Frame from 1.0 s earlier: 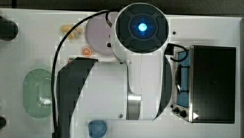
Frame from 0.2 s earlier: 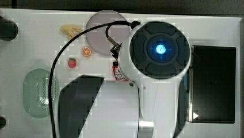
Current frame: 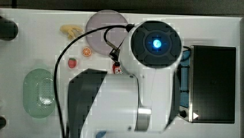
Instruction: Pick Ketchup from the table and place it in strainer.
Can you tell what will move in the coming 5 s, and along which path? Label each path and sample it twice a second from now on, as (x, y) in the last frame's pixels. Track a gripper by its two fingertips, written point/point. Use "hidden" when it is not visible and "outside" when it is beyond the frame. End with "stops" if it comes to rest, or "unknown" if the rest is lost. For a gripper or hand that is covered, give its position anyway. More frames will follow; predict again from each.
red ketchup bottle: (121, 76) hidden (121, 76) hidden (121, 75) (121, 75) hidden hidden (67, 83) (46, 86) (45, 86)
gripper: (141, 74)/(119, 60) (137, 68)/(117, 69) (133, 69)/(115, 73) (130, 73)/(115, 78) (129, 78)/(115, 82) (127, 79)/(116, 82) (128, 81)/(117, 85) (113, 73)/(97, 77) (69, 88)/(54, 89) (44, 94)/(30, 94) (46, 94)/(28, 92)

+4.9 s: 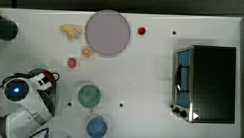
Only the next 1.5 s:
gripper: (44, 94)/(27, 92) (52, 90)/(33, 85) (62, 79)/(40, 67) (108, 89)/(89, 66)

